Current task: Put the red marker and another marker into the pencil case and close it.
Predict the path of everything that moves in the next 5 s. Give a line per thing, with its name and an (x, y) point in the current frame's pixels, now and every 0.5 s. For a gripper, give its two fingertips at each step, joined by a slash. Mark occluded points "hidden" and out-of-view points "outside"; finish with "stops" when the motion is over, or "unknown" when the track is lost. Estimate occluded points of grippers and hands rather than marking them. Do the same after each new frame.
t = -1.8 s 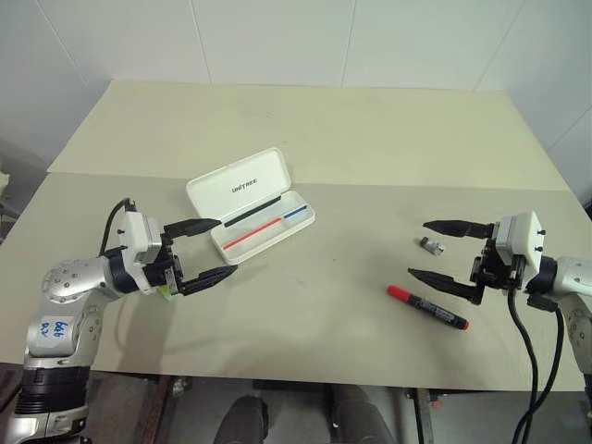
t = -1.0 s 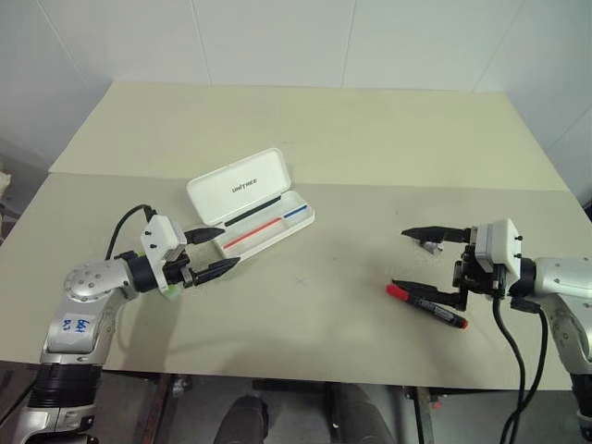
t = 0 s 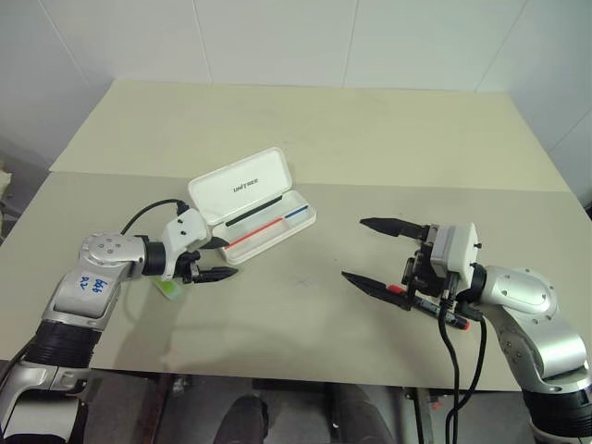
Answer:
white pencil case: (251, 205) (251, 205) (256, 199) (271, 209) (293, 241) (306, 249) (308, 251) stops
green highlighter: (156, 276) (156, 276) (159, 276) (161, 276) (157, 276) (167, 272) stops
left gripper: (229, 244)/(239, 271) (236, 247)/(242, 273) (235, 257)/(238, 267) (242, 266)/(244, 273) (247, 291)/(248, 298) (257, 294)/(257, 301) (263, 289)/(262, 305) (269, 283)/(266, 310) (249, 259)/(245, 299) (227, 236)/(221, 286) (218, 228)/(212, 278)
right gripper: (359, 221)/(341, 272) (359, 213)/(337, 263) (357, 206)/(335, 257) (356, 203)/(334, 254) (367, 218)/(348, 270) (370, 222)/(350, 275) (369, 221)/(349, 273) (367, 219)/(347, 270) (399, 250)/(382, 296) (432, 285)/(419, 321) (430, 301)/(424, 318)

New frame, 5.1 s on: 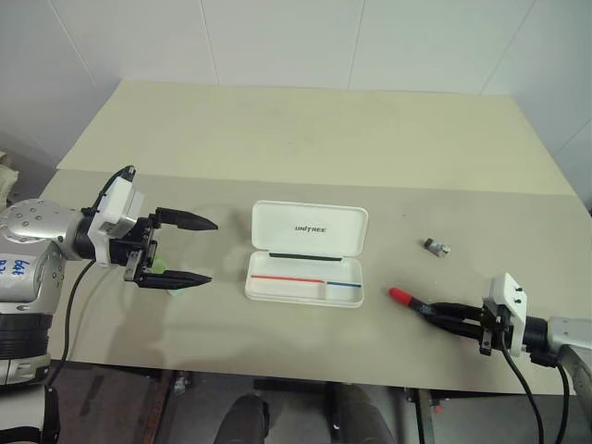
black marker with red cap: (427, 311) (415, 266) (325, 266) (311, 264) stops
left gripper: (218, 228)/(212, 278) (213, 222)/(212, 270) (197, 240)/(200, 285) (200, 245)/(203, 291) (203, 245)/(207, 292) (192, 240)/(216, 277) (130, 283)/(174, 284) (134, 283)/(182, 277) (134, 280)/(179, 274) (137, 277)/(176, 273) (150, 277)/(169, 274)
right gripper: (426, 305)/(423, 316) (413, 260)/(411, 271) (327, 260)/(326, 274) (312, 254)/(310, 270) (302, 236)/(302, 281) (341, 241)/(346, 293) (369, 220)/(369, 269) (366, 218)/(367, 268) (361, 223)/(362, 274) stops

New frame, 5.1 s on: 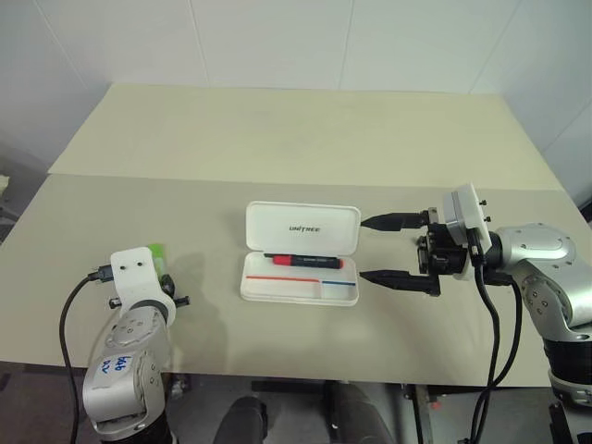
green highlighter: (160, 273) (157, 204) (240, 194) (275, 260) (290, 283) (292, 287) (291, 289) (290, 290) (289, 290) (285, 290) (281, 290)
left gripper: (153, 277)/(167, 274) (147, 218)/(169, 213) (227, 201)/(241, 214) (264, 255)/(268, 275) (282, 275)/(282, 293) (288, 271)/(287, 298) (292, 263)/(288, 302) (296, 249)/(293, 295) (290, 189)/(288, 240) (278, 186)/(278, 237) (274, 195)/(274, 246)
right gripper: (360, 224)/(359, 274) (365, 222)/(364, 271) (390, 213)/(380, 259) (410, 216)/(394, 260) (418, 221)/(397, 264) (420, 221)/(397, 263) (420, 217)/(396, 260) (419, 213)/(396, 253) (428, 218)/(406, 246) (443, 235)/(424, 258) (426, 238)/(414, 252)

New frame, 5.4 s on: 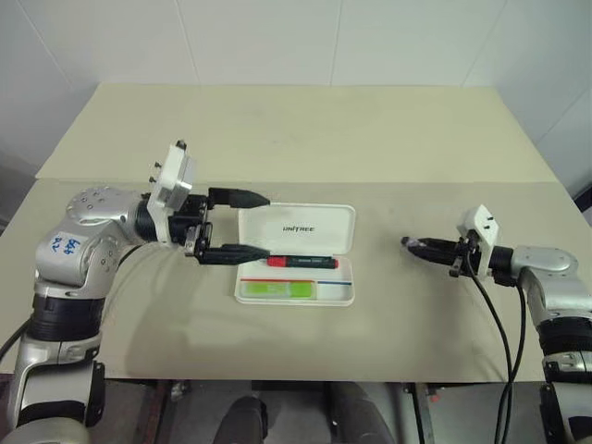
white pencil case: (295, 253) (300, 253) (302, 253) (302, 253) (302, 253) (302, 253) (302, 253) (304, 253) (307, 253) (308, 255) (308, 270)
black marker with red cap: (302, 262) (307, 262) (308, 262) (308, 262) (308, 262) (308, 262) (308, 262) (310, 262) (313, 262) (314, 262) hidden
green highlighter: (278, 290) (282, 289) (283, 289) (283, 289) (283, 289) (283, 289) (283, 289) (285, 288) (287, 288) (289, 289) (289, 295)
small gray eraser: (413, 243) (358, 274) (342, 285) (336, 288) (339, 290) (340, 290) (340, 290) (343, 290) (345, 290) stops
left gripper: (271, 203)/(271, 253) (260, 255)/(257, 305) (260, 265)/(257, 315) (260, 265)/(257, 314) (260, 259)/(258, 308) (230, 228)/(241, 270) (226, 249)/(227, 253) (236, 232)/(238, 236) (247, 215)/(249, 220) (260, 212)/(262, 217) (278, 243)/(279, 248)
right gripper: (413, 240)/(407, 248) (357, 270)/(354, 282) (342, 280)/(339, 291) (335, 281)/(333, 297) (333, 246)/(336, 290) (412, 234)/(397, 275) (408, 237)/(397, 284) (399, 225)/(387, 273) (389, 213)/(376, 262) (384, 206)/(370, 255) (385, 206)/(369, 255)

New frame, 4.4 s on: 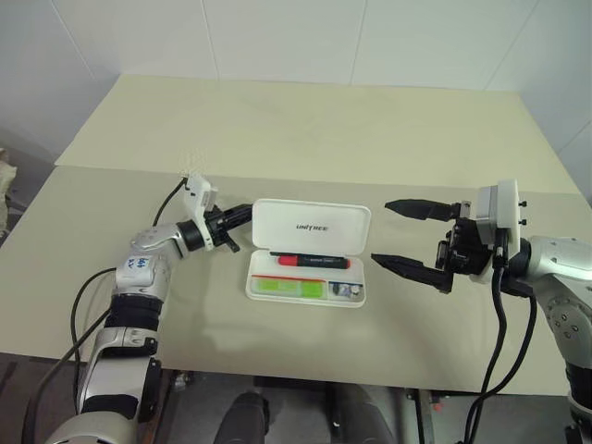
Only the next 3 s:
white pencil case: (308, 253) (308, 267) (308, 282) (306, 286) stops
green highlighter: (289, 288) (289, 294) (289, 300) hidden hidden hidden hidden
left gripper: (256, 205)/(258, 211) (274, 236)/(275, 242) (292, 268)/(293, 272) (293, 267)/(293, 271) (292, 237)/(292, 241) (219, 221)/(227, 236) (223, 211)/(235, 243)
right gripper: (384, 205)/(370, 255) (385, 206)/(370, 255) (386, 207)/(369, 254) (388, 209)/(369, 256) (389, 210)/(370, 255) (408, 211)/(388, 251) (422, 220)/(401, 261)

